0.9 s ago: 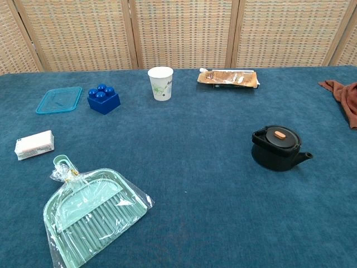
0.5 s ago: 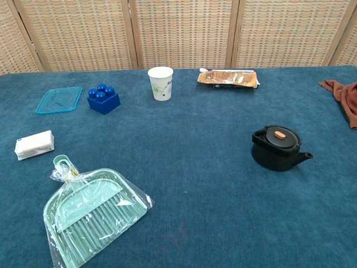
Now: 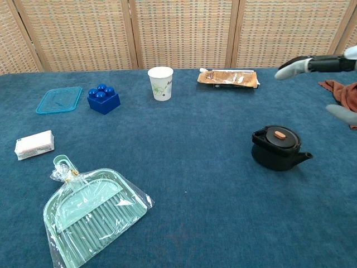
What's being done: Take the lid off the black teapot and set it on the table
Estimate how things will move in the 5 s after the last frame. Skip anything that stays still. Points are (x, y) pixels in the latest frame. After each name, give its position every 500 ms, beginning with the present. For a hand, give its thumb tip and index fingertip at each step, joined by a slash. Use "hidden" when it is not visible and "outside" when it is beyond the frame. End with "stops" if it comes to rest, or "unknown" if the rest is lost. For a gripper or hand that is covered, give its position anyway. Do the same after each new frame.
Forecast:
black teapot: (278, 149) (278, 149) (278, 149) (286, 153) (309, 161) (319, 164) stops
black teapot lid with orange knob: (280, 137) (280, 137) (280, 137) (289, 141) (317, 151) (324, 153) stops
five-fingered robot hand: (327, 108)/(276, 77) (264, 114)/(228, 99) (255, 136)/(223, 124) (269, 157)/(235, 146) (310, 180)/(265, 169) (336, 175)/(276, 157) (338, 142)/(296, 121) (330, 137)/(306, 118) (328, 147)/(312, 134) (331, 153)/(318, 143) (331, 156)/(321, 147)

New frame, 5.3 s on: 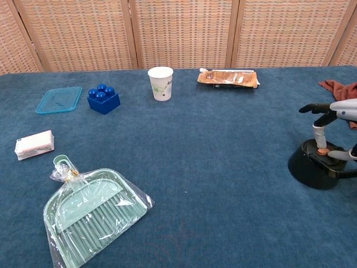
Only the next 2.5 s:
black teapot lid with orange knob: (323, 152) (323, 152) (302, 121) (257, 143) (261, 159) (264, 161)
five-fingered robot hand: (328, 154)/(322, 148) (328, 154)/(322, 148) (308, 118)/(302, 113) (262, 142)/(255, 137) (272, 159)/(243, 132) (315, 129)/(272, 75)

